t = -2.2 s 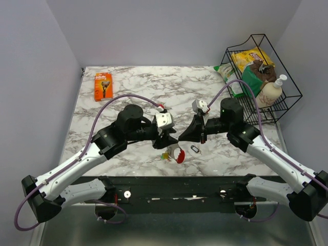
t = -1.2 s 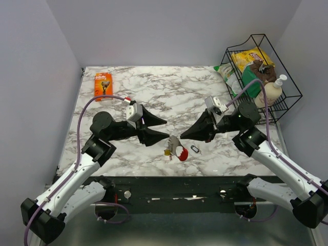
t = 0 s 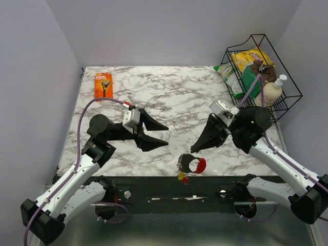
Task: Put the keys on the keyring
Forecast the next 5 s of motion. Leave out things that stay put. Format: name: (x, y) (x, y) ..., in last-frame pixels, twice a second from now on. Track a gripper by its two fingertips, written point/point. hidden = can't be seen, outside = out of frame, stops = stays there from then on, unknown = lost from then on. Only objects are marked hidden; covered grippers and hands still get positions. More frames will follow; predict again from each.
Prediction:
metal keyring holder with red handle: (192, 163) (178, 145) (181, 148) (181, 147) (183, 146) (184, 147) (182, 141) (174, 138) (165, 138) stops
robot's left gripper: (168, 129)/(168, 142) (171, 127)/(171, 137) (179, 127)/(179, 134) (181, 131)/(181, 134) (181, 131)/(181, 134) (181, 131)/(181, 132) (180, 128)/(180, 128) (175, 126)/(175, 126) (165, 129)/(165, 129) stops
robot's right gripper: (191, 150)/(191, 150) (181, 133)/(181, 133) (181, 131)/(181, 131) (182, 130)/(182, 130) (181, 130)/(181, 130) (181, 131)/(181, 131) (183, 139)/(182, 123) (183, 124)/(191, 110) (191, 133)/(202, 130) (193, 148)/(200, 147) (194, 150)/(194, 150)

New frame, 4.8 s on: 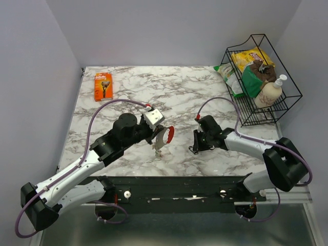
key with black tag: (194, 150) (192, 151) (192, 151) (190, 150) hidden (193, 149) hidden hidden (182, 141) (180, 153) (179, 153)
robot's right gripper: (194, 149)/(196, 149) (193, 147)/(193, 147) (191, 151)/(194, 150) (188, 154)/(194, 153) (189, 151)/(190, 151) (191, 148)/(191, 148) (189, 152)/(197, 150) (189, 148)/(193, 147) (186, 145)/(189, 144) (180, 148)/(186, 145) (178, 148)/(182, 145)

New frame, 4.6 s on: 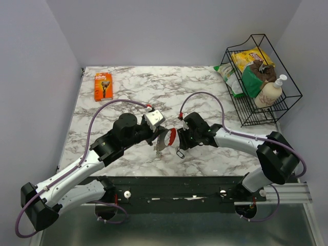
metal keyring holder with red handle: (166, 139) (163, 137) (160, 136) (158, 136) (158, 136) (158, 136) (158, 137) (157, 138) (155, 140) stops
robot's left gripper: (166, 129)/(166, 129) (165, 129)/(165, 129) (156, 125)/(156, 125) (155, 126)/(155, 126) (156, 127)/(156, 127) (156, 127)/(156, 127) (155, 127)/(155, 127) (155, 128)/(155, 128) (155, 130)/(155, 130) stops
robot's right gripper: (180, 147)/(186, 144) (177, 149)/(181, 147) (174, 151)/(178, 149) (177, 148)/(177, 148) (180, 146)/(180, 146) (176, 150)/(180, 147) (175, 149)/(177, 148) (176, 145)/(176, 145) (177, 143)/(177, 143) (175, 151)/(175, 151) (174, 154)/(174, 153)

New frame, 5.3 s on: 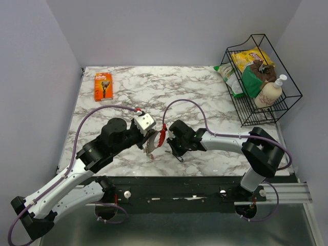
metal keyring holder with red handle: (156, 141) (156, 140) (156, 140) (156, 140) (155, 141) (153, 142) (152, 145) (156, 151) stops
key with black tag: (178, 156) (178, 156) (178, 156) (177, 156) (177, 154) (178, 144) (175, 144) (167, 145) (165, 144) stops
robot's left gripper: (156, 131)/(156, 131) (156, 131)/(156, 131) (156, 131)/(156, 131) (156, 131)/(156, 131) (156, 131)/(156, 131) (154, 132)/(154, 132) (154, 136)/(154, 136) (159, 143)/(159, 143) stops
robot's right gripper: (173, 154)/(175, 153) (174, 152)/(175, 151) (175, 152)/(175, 152) (175, 153)/(175, 152) (174, 152)/(174, 152) (176, 138)/(176, 138) (174, 140)/(174, 140) (166, 140)/(166, 140) (162, 140)/(162, 140) (162, 139)/(162, 139) (162, 137)/(162, 137)

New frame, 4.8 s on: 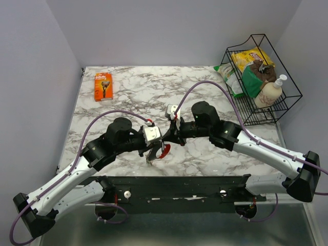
metal keyring holder with red handle: (159, 152) (158, 151) (158, 151) (161, 152) (164, 152) (166, 154) (168, 156) (167, 158) (169, 157) (170, 154) (170, 153)
key with black tag: (163, 145) (166, 144) (167, 144) (165, 143) (166, 145) (167, 148) (167, 150) (166, 151) (167, 150) (169, 150) (171, 149)
robot's left gripper: (161, 144)/(161, 144) (160, 143)/(160, 143) (160, 143)/(160, 143) (161, 145)/(161, 145) (162, 145)/(162, 145) (165, 148)/(165, 148) (165, 148)/(165, 148) (165, 149)/(165, 149) (163, 136)/(164, 147) (171, 135)/(171, 140) (169, 140)/(169, 144)
robot's right gripper: (162, 138)/(162, 138) (163, 137)/(163, 137) (163, 138)/(163, 138) (167, 144)/(171, 130) (173, 149)/(174, 131) (169, 152)/(167, 141) (166, 149)/(165, 144) (165, 146)/(165, 146) (166, 146)/(166, 146) (168, 143)/(168, 143) (168, 142)/(168, 142)

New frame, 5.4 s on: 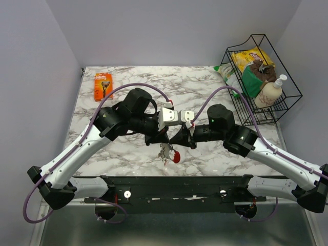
metal keyring holder with red handle: (170, 153) (171, 153) (173, 153) (173, 153) (171, 152) (174, 151) (174, 151) (173, 150) (175, 150) (174, 147) (174, 151)
key with black tag: (171, 148) (172, 148) (174, 147) (175, 147) (173, 145) (174, 145) (174, 145) (175, 145) (174, 142) stops
robot's left gripper: (169, 142)/(169, 142) (169, 139)/(169, 142) (171, 139)/(171, 142) (173, 139)/(173, 143) (173, 138)/(173, 144) (170, 134)/(171, 140) (172, 133)/(172, 140) (173, 138)/(173, 138) stops
robot's right gripper: (169, 142)/(169, 142) (170, 142)/(170, 142) (171, 142)/(171, 142) (173, 142)/(173, 142) (172, 139)/(172, 139) (172, 139)/(172, 139) (172, 139)/(172, 139) (173, 139)/(173, 139) (175, 142)/(176, 131) (180, 138)/(184, 123) (178, 140)/(179, 130)

